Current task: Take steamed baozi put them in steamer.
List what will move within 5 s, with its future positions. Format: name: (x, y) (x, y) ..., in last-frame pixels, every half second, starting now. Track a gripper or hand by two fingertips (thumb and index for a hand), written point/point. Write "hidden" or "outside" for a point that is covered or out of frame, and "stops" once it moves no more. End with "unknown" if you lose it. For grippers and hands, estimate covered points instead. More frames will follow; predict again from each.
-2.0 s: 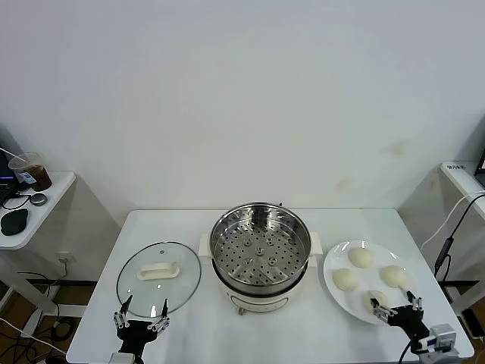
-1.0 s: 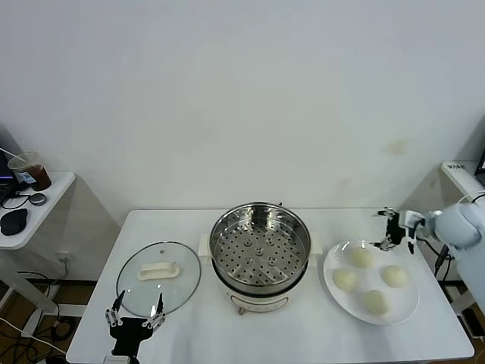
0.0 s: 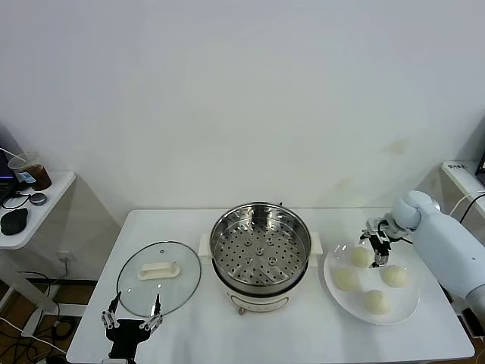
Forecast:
white baozi: (361, 257) (357, 249) (353, 241) (344, 222) (283, 187) (255, 210) (255, 221) (254, 226) stops
robot's left gripper: (120, 291)/(158, 293) (121, 291)/(158, 293) (124, 290)/(161, 293) (130, 286)/(166, 289) (126, 284)/(163, 286) stops
robot's right gripper: (360, 246)/(369, 270) (360, 248)/(368, 271) (360, 250)/(363, 262) (331, 206)/(335, 218) (268, 187)/(279, 198) (246, 211)/(260, 216) (249, 223)/(263, 226) (244, 225)/(265, 229) (250, 205)/(276, 219) (311, 189)/(322, 216) (348, 229)/(356, 257)

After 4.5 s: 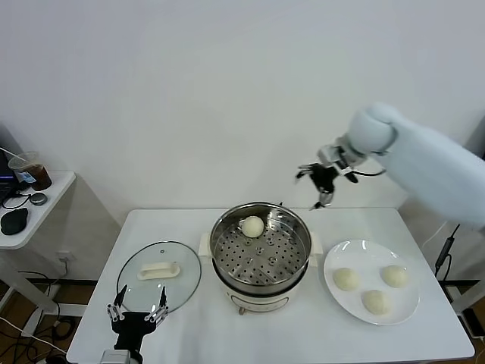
white baozi: (346, 279) (346, 279) (346, 279) (346, 279) (348, 277) (351, 275) (316, 245) (281, 216) (241, 234) (230, 247) (230, 250)
robot's left gripper: (126, 284)/(163, 285) (125, 286)/(162, 287) (124, 290)/(161, 291) (126, 290)/(162, 291) (126, 290)/(162, 291) (129, 288)/(165, 289) (129, 281)/(165, 282) (126, 274)/(163, 275) (126, 271)/(163, 271) stops
robot's right gripper: (311, 189)/(322, 216) (348, 229)/(356, 257) (349, 260)/(356, 286) (344, 268)/(350, 294) (344, 272)/(348, 295) (351, 267)/(354, 282) (332, 221)/(335, 237) (274, 215)/(278, 230) (239, 231)/(243, 247) (229, 241)/(233, 259) (235, 225)/(242, 252)

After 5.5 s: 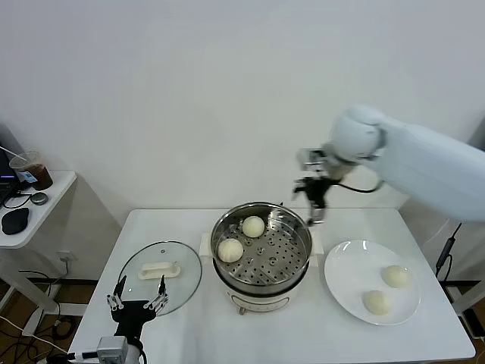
white baozi: (377, 302) (377, 302) (377, 302) (377, 302) (377, 302) (377, 301) (373, 271) (321, 216) (278, 224) (260, 259) (256, 272)
human hand: outside outside outside outside outside outside outside outside (5, 183)/(14, 155) (34, 173)/(33, 155) outside
robot's left gripper: (125, 274)/(162, 274) (125, 280)/(162, 280) (123, 284)/(160, 283) (124, 286)/(160, 286) (125, 286)/(162, 286) (126, 286)/(162, 285) (128, 282)/(164, 281) (125, 280)/(162, 279) (122, 277)/(159, 275) stops
robot's right gripper: (308, 205)/(318, 233) (366, 250)/(380, 279) (378, 278)/(393, 307) (377, 289)/(390, 317) (374, 292)/(386, 320) (377, 297)/(384, 316) (371, 266)/(376, 281) (313, 203)/(320, 217) (269, 227)/(284, 234) (250, 263)/(266, 263) (247, 276)/(264, 274)

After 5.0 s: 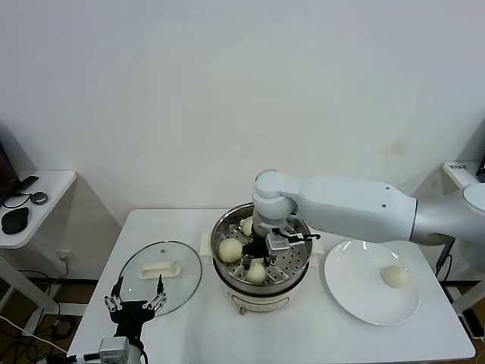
white baozi: (394, 276) (394, 276) (394, 276) (394, 276) (394, 276) (394, 276) (394, 276) (394, 276) (371, 245) (325, 223) (288, 224)
robot's left gripper: (122, 275)/(159, 274) (123, 273)/(161, 272) (121, 270)/(159, 269) (125, 275)/(162, 274) (123, 283)/(160, 280) (124, 286)/(160, 284) (124, 287)/(160, 285) (125, 287)/(161, 285) (125, 282)/(161, 280) (125, 276)/(162, 275) (125, 275)/(162, 273)
robot's right gripper: (247, 276)/(264, 274) (239, 259)/(271, 261) (294, 195)/(313, 221) (370, 232)/(380, 260) (393, 253)/(402, 279) (390, 262)/(399, 288) (390, 267)/(399, 292) (392, 271)/(398, 288) (378, 250)/(380, 260) (316, 215)/(319, 226) (283, 225)/(286, 235)

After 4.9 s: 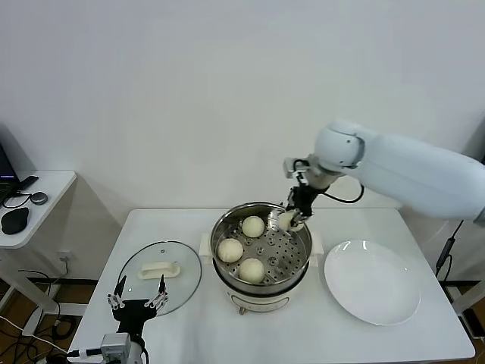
white baozi: (289, 221) (283, 237) (281, 242) stops
robot's left gripper: (125, 274)/(162, 273) (125, 275)/(162, 274) (126, 275)/(162, 274) (126, 274)/(163, 273) (121, 276)/(158, 274) (119, 273)/(156, 272) (100, 264)/(138, 266) (116, 252)/(135, 267) (136, 258)/(142, 277) (143, 257)/(149, 276) (149, 252)/(154, 271)
robot's right gripper: (287, 221)/(289, 232) (282, 236)/(284, 247) (280, 239)/(284, 254) (282, 227)/(287, 254) (289, 193)/(286, 221) (334, 161)/(313, 180) (387, 197)/(359, 199) (394, 241)/(366, 238) (391, 256)/(362, 253) (391, 261)/(363, 258) (392, 264)/(363, 260)

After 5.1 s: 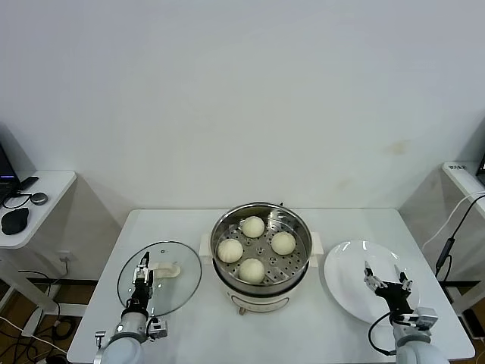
glass lid with cream handle: (159, 279) (159, 279) (159, 279) (155, 276) (143, 273) (134, 260) (161, 246) (203, 239) (254, 236) (267, 238) (266, 239)
robot's left gripper: (149, 251)/(154, 269) (148, 246)/(151, 264) (148, 241)/(152, 258) (148, 245)/(150, 252) (138, 245)/(139, 247) (113, 229)/(114, 231) (133, 215)/(135, 218) (188, 201)/(189, 204) (246, 197)/(247, 200) (261, 202)/(261, 205) (258, 204)/(258, 207)

